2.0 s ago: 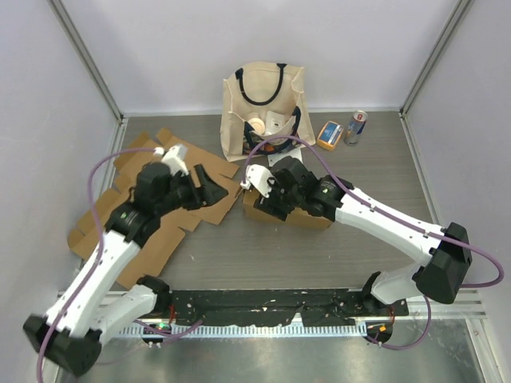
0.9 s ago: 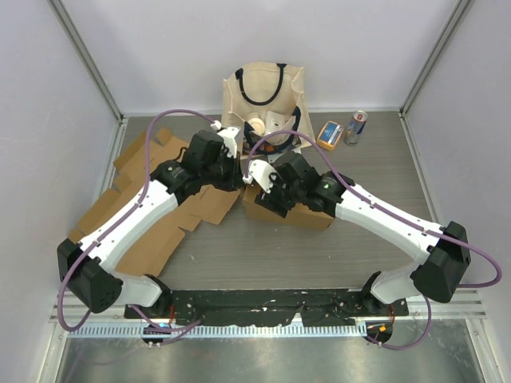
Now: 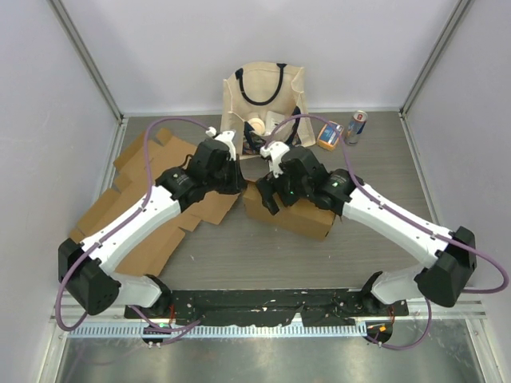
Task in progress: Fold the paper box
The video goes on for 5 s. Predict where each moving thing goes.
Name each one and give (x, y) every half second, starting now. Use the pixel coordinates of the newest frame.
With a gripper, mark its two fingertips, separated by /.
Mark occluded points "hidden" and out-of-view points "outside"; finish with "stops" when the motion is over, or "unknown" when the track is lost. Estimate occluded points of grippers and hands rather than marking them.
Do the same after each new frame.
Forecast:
robot's left gripper: (245, 184)/(245, 184) (246, 180)/(246, 180) (247, 181)/(247, 181) (247, 181)/(247, 181) (246, 182)/(246, 182) (246, 182)/(246, 182) (249, 184)/(249, 184) (250, 189)/(250, 189) (248, 188)/(248, 188) (249, 188)/(249, 188) (238, 198)/(255, 198)
robot's right gripper: (265, 202)/(286, 186) (334, 202)/(361, 201) (340, 194)/(353, 193) (340, 194)/(344, 194) (336, 193)/(337, 193) (335, 196)/(335, 196) (341, 195)/(342, 195) (343, 198)/(343, 198) (336, 193)/(364, 200) (333, 183)/(349, 198) (335, 184)/(344, 192)

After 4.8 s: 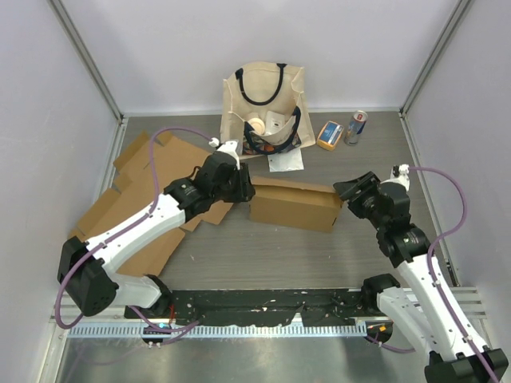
folded brown cardboard box: (295, 204) (292, 207) (292, 210) (294, 212) (294, 216) (292, 217) (298, 214) (313, 207) (324, 223) (326, 233) (352, 225)
robot's left gripper: (244, 191)/(255, 192) (225, 186)/(246, 178) (246, 201)/(255, 195) (246, 204)/(254, 199) (244, 218)/(256, 212) (244, 221)/(261, 218) (250, 223)/(256, 221) (272, 205)/(281, 206) (273, 247)/(295, 258) (260, 228)/(283, 223) (302, 231)/(315, 225)
robot's right gripper: (335, 185)/(345, 195) (334, 185)/(342, 191) (334, 186)/(340, 190) (336, 189)/(344, 196) (330, 192)/(336, 195) (331, 188)/(335, 191) (334, 190)/(338, 193) (350, 179)/(359, 184) (361, 195)/(384, 212) (349, 201)/(375, 215) (357, 187)/(378, 201)

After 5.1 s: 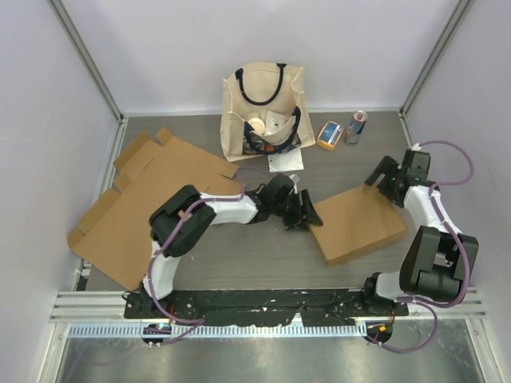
folded brown cardboard box: (356, 223) (384, 217) stops
unfolded cardboard box blank: (152, 204) (152, 204) (152, 204) (152, 204) (151, 204) (156, 202) (207, 201) (235, 208) (243, 220) (257, 218) (260, 221)
robot's left gripper: (310, 229)/(322, 223) (339, 218)/(356, 212) (278, 185)/(303, 188) (176, 205)/(206, 203) (171, 225)/(201, 218) (158, 215)/(187, 206) (190, 149)/(223, 160) (196, 118)/(216, 130) (218, 137)/(225, 146) (231, 154)/(231, 154) (255, 156)/(255, 156)
robot's right gripper: (365, 183)/(386, 197) (405, 178)/(428, 196) (368, 153)/(397, 162) (235, 195)/(255, 201) (229, 193)/(242, 199) (216, 178)/(217, 178) (253, 143)/(253, 143) (286, 160)/(286, 159) (291, 159)/(291, 159) (296, 153)/(310, 143) (292, 121)/(301, 103)

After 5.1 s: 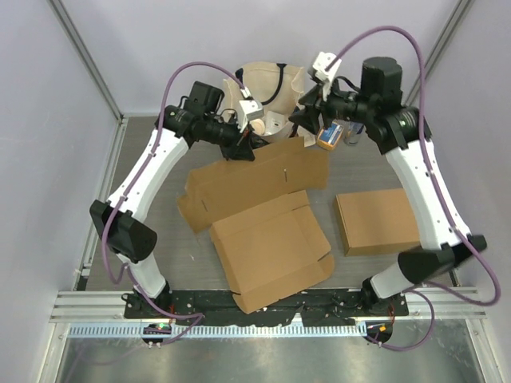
unfolded cardboard box blank: (260, 221) (260, 228) (253, 232) (254, 232) (252, 226) (260, 228) (265, 228) (267, 225) (267, 222) stops
robot's left gripper: (255, 158)/(255, 158) (258, 161)/(258, 161) (255, 165)/(255, 165) (254, 165)/(254, 165) (228, 156)/(231, 160) (237, 158)/(237, 158) (240, 162)/(240, 162) (221, 148)/(231, 155) (196, 149)/(203, 150) (219, 150)/(228, 155) (231, 147)/(232, 147)
robot's right gripper: (289, 119)/(297, 103) (270, 152)/(272, 141) (267, 156)/(267, 155) (265, 164)/(269, 151) (276, 163)/(276, 163) (277, 164)/(279, 156) (244, 166)/(246, 154) (254, 164)/(254, 163) (263, 160)/(263, 160) (262, 161)/(262, 161) (264, 158)/(264, 157)

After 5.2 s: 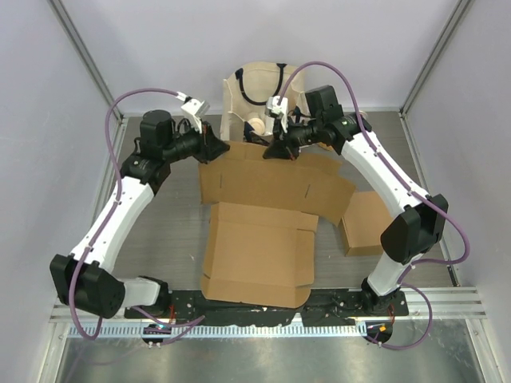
unfolded cardboard box blank: (265, 220) (262, 214) (259, 208) (258, 208) (258, 209) (257, 209) (257, 210) (257, 216) (259, 222) (263, 221) (266, 223)
robot's left gripper: (227, 144)/(229, 146) (183, 186)/(193, 183) (189, 203)/(199, 195) (191, 206)/(201, 199) (213, 184)/(214, 184) (212, 171)/(212, 171) (216, 184)/(216, 184) (222, 200)/(222, 200) (219, 189)/(234, 184) (224, 149)/(238, 153) (243, 140)/(252, 155)
robot's right gripper: (263, 156)/(264, 156) (269, 145)/(269, 145) (266, 146)/(266, 145) (269, 148)/(270, 148) (270, 147)/(270, 147) (270, 146)/(270, 146) (270, 147)/(271, 146) (270, 155)/(271, 155) (271, 157)/(271, 156) (265, 154)/(265, 154) (264, 159)/(265, 159)

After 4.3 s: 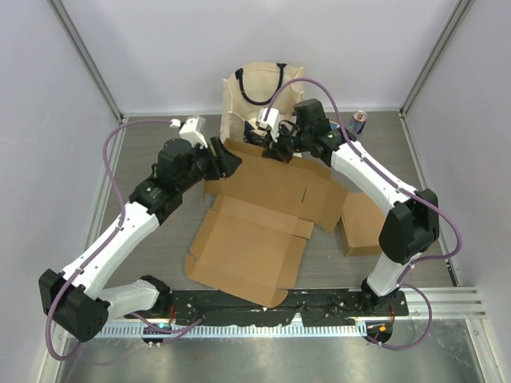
unfolded cardboard box blank: (262, 221) (265, 223) (269, 224) (274, 230) (279, 236) (279, 238) (282, 238) (280, 229) (277, 214) (274, 203) (276, 204)
robot's left gripper: (226, 160)/(240, 159) (232, 142)/(245, 157) (250, 151)/(252, 156) (254, 162)/(255, 163) (251, 171)/(251, 171) (253, 176)/(253, 176) (243, 171)/(249, 185) (172, 183)/(190, 181) (182, 214)/(194, 208) (192, 208)/(201, 204) (231, 216)/(235, 215)
robot's right gripper: (264, 154)/(264, 154) (265, 158)/(265, 158) (264, 162)/(265, 161) (267, 163)/(273, 149) (304, 143)/(319, 155) (274, 163)/(279, 182) (274, 174)/(274, 174) (273, 176)/(273, 176) (274, 169)/(274, 170) (270, 158)/(270, 159) (274, 161)/(274, 162)

